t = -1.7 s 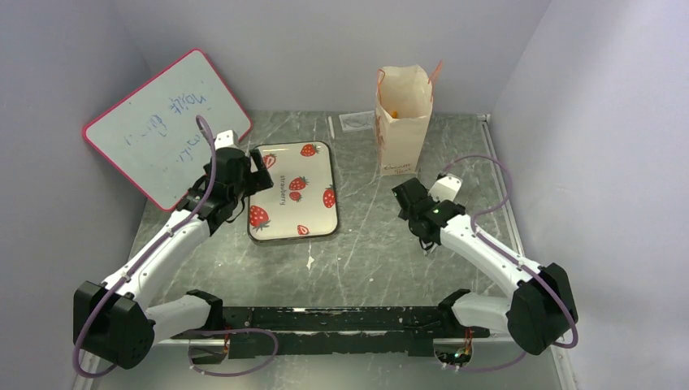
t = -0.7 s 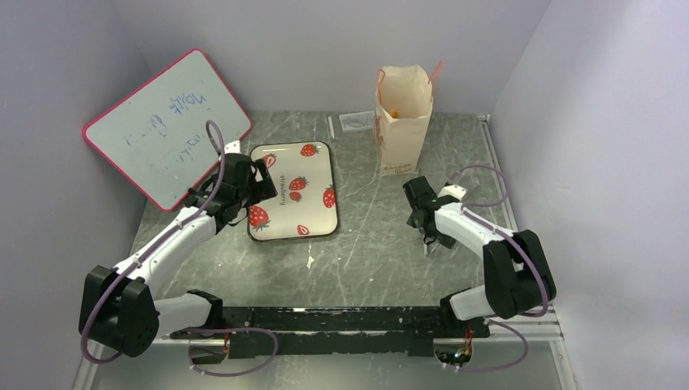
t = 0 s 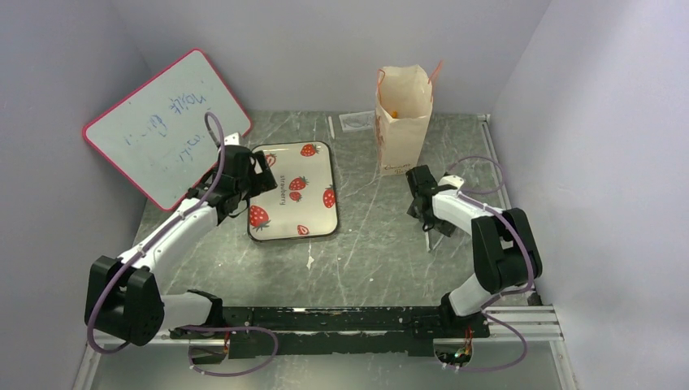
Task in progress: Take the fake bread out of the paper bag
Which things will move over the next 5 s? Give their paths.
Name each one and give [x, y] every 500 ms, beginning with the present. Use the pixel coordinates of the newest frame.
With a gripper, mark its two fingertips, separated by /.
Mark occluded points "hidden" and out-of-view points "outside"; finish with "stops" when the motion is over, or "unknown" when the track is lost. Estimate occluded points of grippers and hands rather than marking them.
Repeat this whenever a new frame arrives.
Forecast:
paper bag with orange handles: [404, 120] [404, 120] [404, 120] [404, 120] [404, 120] [404, 120] [404, 120] [404, 120] [404, 119] [402, 117] [374, 114]
metal tongs with white handles: [438, 209] [437, 210] [436, 211] [435, 212] [428, 214] [424, 215] [423, 215] stops
yellow-brown fake bread slice: hidden hidden hidden hidden hidden hidden hidden hidden hidden [390, 112] [362, 111]
orange fake bread roll: [393, 115] [393, 115] [393, 115] [393, 115] [393, 115] [393, 115] [393, 115] [393, 115] [393, 115] [394, 110] [366, 103]
robot's left gripper: [245, 188]/[273, 179] [246, 184]/[274, 174] [257, 151]/[286, 145] [303, 106]/[333, 109] [346, 96]/[375, 102] [370, 100]/[397, 106] [373, 107]/[401, 108] [375, 112]/[402, 112] [388, 113]/[390, 113] [390, 109]/[391, 109] [385, 74]/[386, 74]
robot's right gripper: [423, 216]/[449, 231] [428, 217]/[446, 226] [425, 222]/[442, 232] [418, 226]/[435, 235] [411, 228]/[427, 236] [410, 229]/[426, 237] [408, 230]/[424, 238] [407, 230]/[424, 237] [402, 232]/[423, 241] [403, 236]/[429, 246] [409, 218]/[435, 229]

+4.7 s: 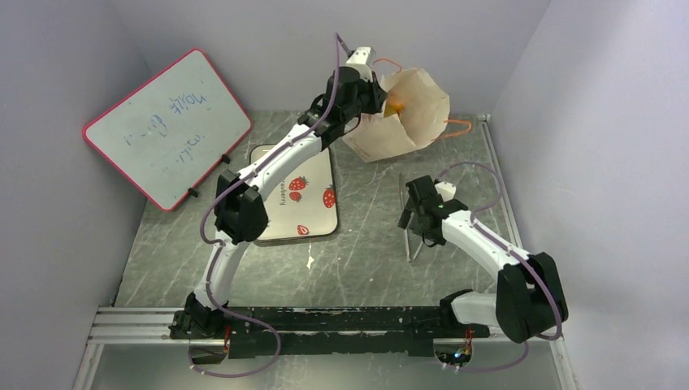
paper bag with orange handles: [399, 115] [351, 112] [302, 109] [255, 110] [249, 132] [250, 148] [258, 153] [268, 156] [269, 154] [272, 157] [276, 159]
strawberry-print tray: [293, 191] [293, 191] [293, 191] [293, 191] [291, 191] [292, 191] [312, 200] [330, 191] [350, 176] [356, 174] [363, 172]
yellow-brown fake bread slice: [390, 112] [337, 111] [284, 110] [234, 113] [229, 135] [230, 151] [238, 155] [250, 158] [253, 158] [258, 160] [264, 163]
orange fake bread roll: [394, 106] [340, 101] [286, 97] [235, 98] [229, 120] [229, 136] [237, 139] [250, 143] [253, 144] [260, 147] [267, 149]
robot's left gripper: [390, 96]/[392, 96] [362, 59]/[363, 59] [281, 63]/[283, 63] [218, 91]/[220, 91] [206, 116]/[207, 116] [213, 131]/[214, 130] [221, 135]/[222, 135] [235, 138]/[236, 138] [236, 135]/[238, 135] [245, 137]/[247, 137] [249, 144]/[250, 144]
robot's right gripper: [407, 226]/[433, 237] [394, 213]/[421, 221] [352, 198]/[377, 201] [327, 190]/[350, 190] [326, 186]/[341, 186] [332, 189]/[334, 190] [357, 205]/[360, 206] [378, 202]/[380, 204] [384, 198]/[385, 200] [393, 196]/[395, 199] [392, 191]/[407, 206]

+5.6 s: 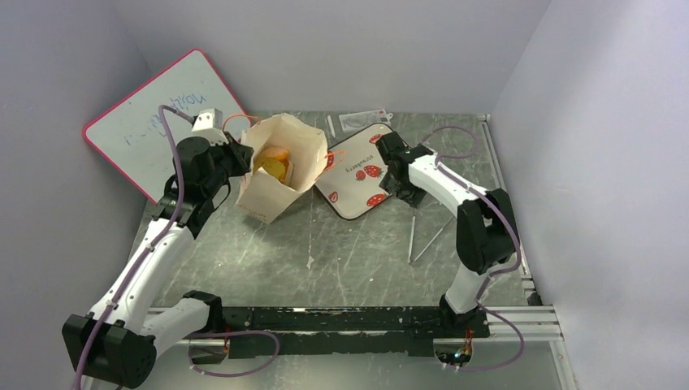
paper bag with orange handles: [281, 166] [279, 165] [278, 166] [276, 167] [268, 170] [260, 173] [259, 172] [259, 171] [260, 177] stops
metal tongs with white handles: [431, 223] [431, 223] [434, 225] [420, 214] [391, 192] [369, 187] stops
yellow-brown fake bread slice: [270, 169] [267, 167] [266, 168] [264, 169] [256, 172] [246, 175] [245, 175] [245, 175] [246, 179] stops
orange fake bread roll: [274, 155] [272, 153] [271, 154] [270, 155] [260, 157] [248, 160] [248, 159] [248, 159] [248, 165] stops
robot's left gripper: [251, 148]/[252, 148] [249, 147]/[250, 147] [248, 148]/[249, 147] [247, 148]/[249, 148] [235, 152]/[237, 152] [228, 158]/[229, 158] [228, 159]/[229, 158] [225, 157]/[226, 157] [227, 162]/[228, 161] stops
robot's right gripper: [393, 192]/[413, 205] [407, 207]/[426, 217] [416, 217]/[420, 219] [419, 210]/[419, 210] [372, 187]/[372, 187] [352, 186]/[352, 186] [345, 187]/[360, 181] [342, 157]/[369, 155] [360, 186]/[391, 186] [357, 193]/[387, 192] [353, 196]/[382, 195]

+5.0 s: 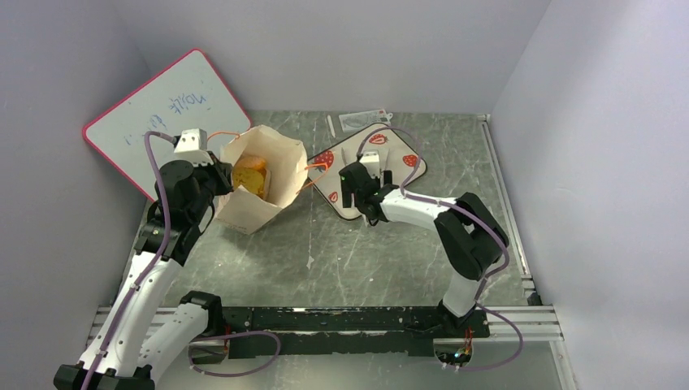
paper bag with orange handles: [262, 179] [260, 181] [257, 180] [256, 180] [267, 185] [275, 190] [279, 194] stops
metal tongs with white handles: [366, 185] [366, 185] [365, 186] [365, 185] [372, 178] [373, 175] [367, 179] [356, 192] [341, 212] [334, 222] [338, 218]
yellow-brown fake bread slice: [249, 180] [246, 182] [245, 183] [247, 185] [259, 186] [266, 187] hidden hidden hidden [267, 192] [268, 192]
orange fake bread roll: [252, 165] [250, 167] [248, 167] [250, 169] [262, 173] [269, 176] hidden hidden hidden hidden hidden
ring-shaped fake bagel: hidden hidden hidden [249, 205] [257, 210] [262, 212] hidden hidden hidden hidden hidden
robot's left gripper: [229, 164]/[230, 164] [229, 165]/[230, 165] [232, 165]/[233, 165] [233, 168]/[234, 168] [247, 173]/[248, 173] [275, 195]/[276, 195] [271, 193]/[272, 193] [272, 183]/[273, 183] [272, 181]/[273, 181] [268, 180]/[269, 180] [265, 182]/[267, 182]
robot's right gripper: [352, 197]/[382, 196] [352, 199]/[381, 197] [352, 193]/[378, 192] [357, 197]/[379, 196] [365, 190]/[388, 190] [370, 176]/[394, 177] [365, 170]/[390, 171] [356, 198]/[381, 194] [346, 229]/[368, 221] [324, 235]/[344, 225] [332, 235]/[352, 224]

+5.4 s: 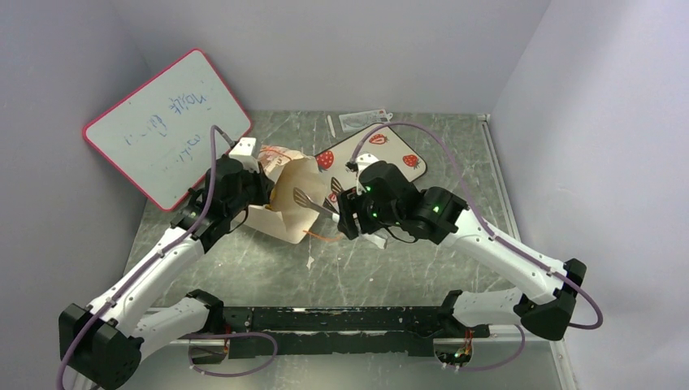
metal tongs with white handles: [341, 214] [327, 217] [312, 220] [299, 217] [295, 215] [301, 215] [303, 215] [303, 214] [303, 214] [312, 209] [322, 207]
robot's left gripper: [272, 183]/[273, 183] [272, 183]/[273, 184] [266, 188]/[268, 188] [266, 189]/[267, 189] [266, 189]/[267, 189] [266, 189]/[267, 189] [268, 190]/[269, 190] [267, 194]/[268, 194] stops
robot's right gripper: [340, 226]/[362, 216] [332, 229]/[352, 218] [311, 231]/[330, 220] [293, 229]/[313, 218] [293, 223]/[303, 218] [292, 224]/[312, 216] [292, 219]/[312, 214] [288, 218]/[300, 216] [298, 217]/[300, 217] [313, 213]/[316, 213] [321, 209]/[323, 209]

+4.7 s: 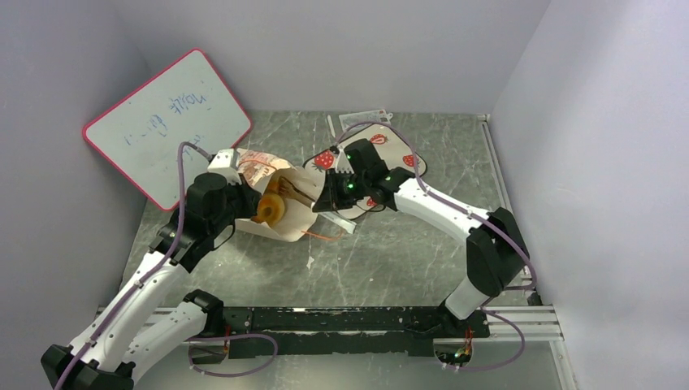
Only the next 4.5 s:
metal tongs with white handles: [317, 207] [325, 207] [340, 208] [353, 205] [366, 195] [373, 186] [375, 173] stops
yellow-brown fake bread slice: [276, 186] [281, 186] [298, 182] [315, 174] [337, 156] [357, 150] [369, 146] [373, 144] stops
ring-shaped fake bagel: [269, 209] [273, 208] [275, 202] [275, 197] [273, 195] [274, 198] [275, 206] stops
robot's left gripper: [260, 194]/[261, 194] [263, 190]/[265, 190] [268, 184]/[269, 184] [268, 180]/[270, 180] [270, 179]/[271, 179] [267, 178]/[268, 177] [263, 183]/[264, 183] stops
robot's right gripper: [316, 209]/[319, 209] [325, 210]/[328, 210] [340, 211]/[343, 210] [353, 208]/[357, 207] [365, 199]/[369, 198] [369, 187]/[373, 187] [371, 175]/[375, 176] [374, 172]/[378, 172] stops

